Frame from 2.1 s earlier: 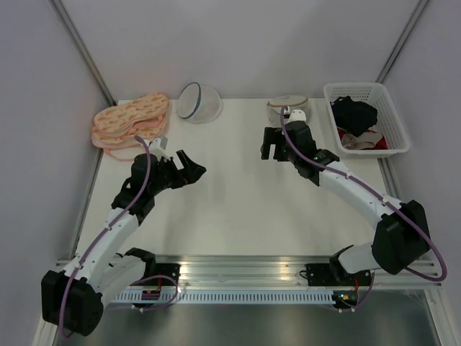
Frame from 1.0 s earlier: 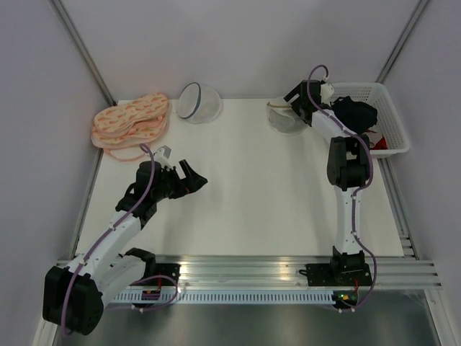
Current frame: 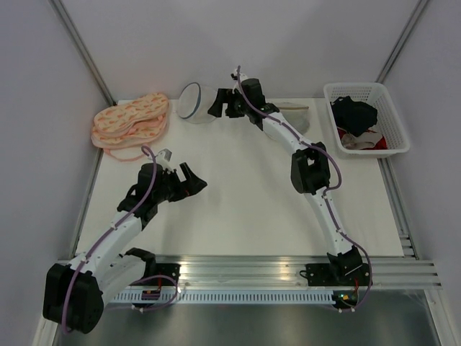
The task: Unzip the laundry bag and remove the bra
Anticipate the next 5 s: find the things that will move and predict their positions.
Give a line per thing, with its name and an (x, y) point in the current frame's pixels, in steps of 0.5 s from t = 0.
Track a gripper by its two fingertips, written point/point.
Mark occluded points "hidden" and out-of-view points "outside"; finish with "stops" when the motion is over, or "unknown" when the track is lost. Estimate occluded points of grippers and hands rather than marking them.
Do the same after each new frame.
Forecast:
white mesh laundry bag with blue zipper: (199, 103) (199, 103) (199, 103) (200, 104) (216, 131) (235, 163) (242, 175) (248, 186) (247, 188) (244, 188) (251, 199)
robot's left gripper: (188, 189)/(205, 183) (181, 150)/(199, 140) (187, 114)/(205, 104) (196, 108)/(197, 108) (205, 132)/(205, 132) (221, 175)/(221, 175) (222, 188)/(244, 182) (196, 186)/(216, 178) (187, 196)/(207, 188) (185, 200)/(206, 191) (201, 192)/(223, 190)
robot's right gripper: (209, 113)/(225, 112) (209, 141)/(225, 139) (225, 145)/(243, 141) (235, 151)/(254, 147) (245, 148)/(265, 146) (253, 156)/(275, 154) (260, 166)/(281, 164) (245, 176)/(266, 172) (229, 177)/(231, 177) (244, 204)/(246, 203) (264, 204)/(268, 203)

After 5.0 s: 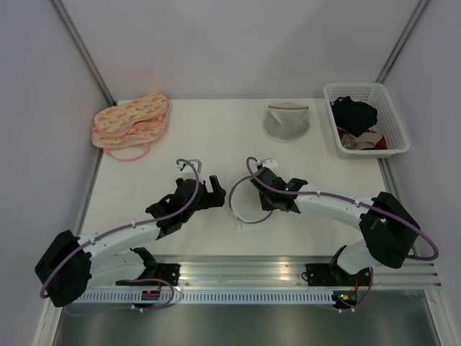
white mesh laundry bag with blue zipper: (251, 200) (255, 198) (253, 197) (239, 187) (241, 188) (246, 193) (241, 196) (235, 200) (234, 200) stops
robot's left gripper: (202, 192)/(224, 191) (230, 189)/(248, 197) (244, 203)/(244, 203) (233, 195)/(233, 195) (237, 197)/(237, 197) (243, 201)/(243, 201) (240, 201)/(240, 201) (224, 210)/(224, 210) (228, 208)/(228, 208) (228, 207)/(228, 207) (226, 210)/(226, 210)
robot's right gripper: (265, 203)/(269, 202) (269, 199)/(272, 198) (266, 195)/(268, 194) (261, 205)/(274, 200) (257, 211)/(268, 205) (256, 212)/(262, 208) (263, 206)/(263, 206) (273, 207)/(273, 207) (250, 224)/(258, 218) (243, 222)/(252, 216) (249, 211)/(249, 211)

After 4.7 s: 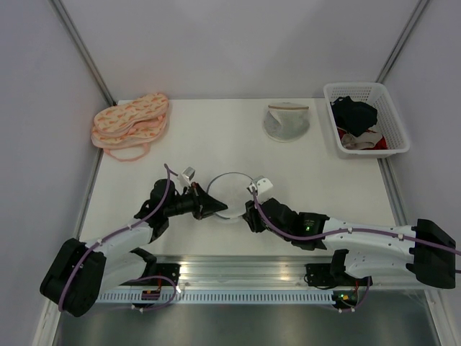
white mesh laundry bag with blue zipper: (230, 197) (230, 203) (230, 203) (229, 202) (230, 204) (229, 204) (228, 203) (228, 205) (234, 202) (238, 202) (240, 204)
robot's left gripper: (227, 207)/(227, 207) (225, 213)/(225, 213) (225, 213)/(225, 213) (224, 212)/(224, 212) (224, 214)/(224, 214) (224, 214)/(224, 214) (223, 211)/(223, 211) (222, 217)/(222, 217) (226, 208)/(226, 208) (230, 205)/(230, 205) (231, 206)/(231, 206)
robot's right gripper: (243, 216)/(249, 212) (256, 211)/(256, 211) (236, 233)/(248, 223) (244, 216)/(246, 216) (252, 216)/(260, 213) (238, 228)/(249, 220) (240, 216)/(240, 216) (259, 210)/(259, 210) (268, 209)/(269, 208) (256, 225)/(270, 216) (260, 216)/(271, 210)

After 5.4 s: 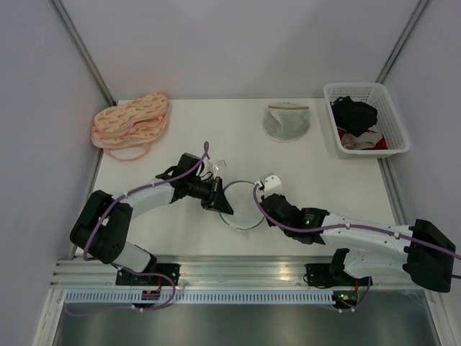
white mesh laundry bag with blue zipper: (242, 205) (241, 201) (240, 199) (240, 199) (241, 198) (242, 196) stops
robot's left gripper: (233, 213)/(233, 213) (231, 197)/(246, 195) (206, 201)/(224, 196) (218, 224)/(229, 216) (230, 217)/(239, 208) (238, 205)/(238, 205) (239, 204)/(239, 204) (237, 207)/(237, 207) (237, 206)/(237, 206) (237, 207)/(237, 207) (235, 215)/(235, 215)
robot's right gripper: (267, 208)/(267, 208) (262, 212)/(262, 212) (258, 218)/(258, 218) (256, 218)/(256, 218) (256, 217)/(256, 217) (251, 225)/(260, 220) (250, 219)/(263, 213) (246, 218)/(258, 213) (249, 221)/(260, 217) (256, 215)/(256, 215) (266, 213)/(266, 213)

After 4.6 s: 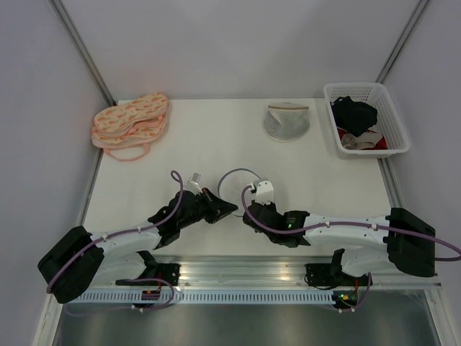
robot's left gripper: (237, 207)/(237, 207) (235, 215)/(235, 215) (232, 206)/(232, 206) (216, 185)/(235, 182) (215, 222)/(227, 211) (229, 214)/(236, 205) (234, 207)/(234, 207) (229, 208)/(229, 208) (219, 182)/(236, 177) (215, 204)/(227, 195) (238, 200)/(244, 195)
robot's right gripper: (257, 215)/(257, 215) (267, 213)/(267, 213) (273, 211)/(273, 211) (263, 218)/(263, 218) (236, 224)/(236, 224) (235, 226)/(235, 226) (242, 223)/(242, 223) (275, 204)/(275, 204) (270, 205)/(270, 205) (244, 213)/(244, 213) (242, 217)/(242, 217)

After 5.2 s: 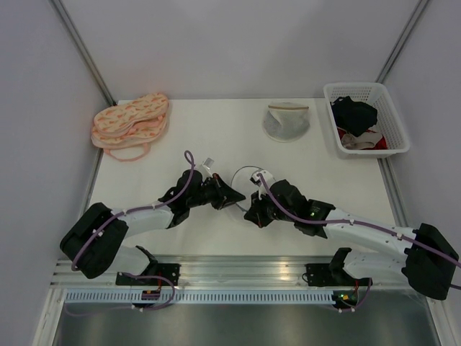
white mesh laundry bag with blue zipper: (249, 193) (246, 195) (242, 194) (249, 195) (249, 195) (248, 196) (246, 198) (243, 201) (239, 206) (239, 207) (243, 210)
pink bra: hidden hidden hidden (249, 195) (248, 195) (247, 195) (246, 197) (244, 201) (239, 205) (236, 212) (239, 210)
robot's left gripper: (244, 197)/(244, 197) (241, 197)/(241, 197) (237, 198)/(237, 198) (216, 199)/(231, 194) (217, 200)/(234, 193) (234, 191)/(242, 189) (235, 189)/(235, 189) (233, 191)/(233, 191) (229, 195)/(229, 195) (227, 201)/(227, 201) (225, 204)/(225, 204)
robot's right gripper: (245, 217)/(245, 217) (264, 215)/(264, 215) (273, 199)/(273, 199) (285, 201)/(285, 201) (282, 205)/(282, 205) (278, 205)/(278, 205) (267, 197)/(282, 194) (253, 186)/(259, 184) (236, 209)/(247, 205) (227, 217)/(238, 213) (240, 209)/(240, 209)

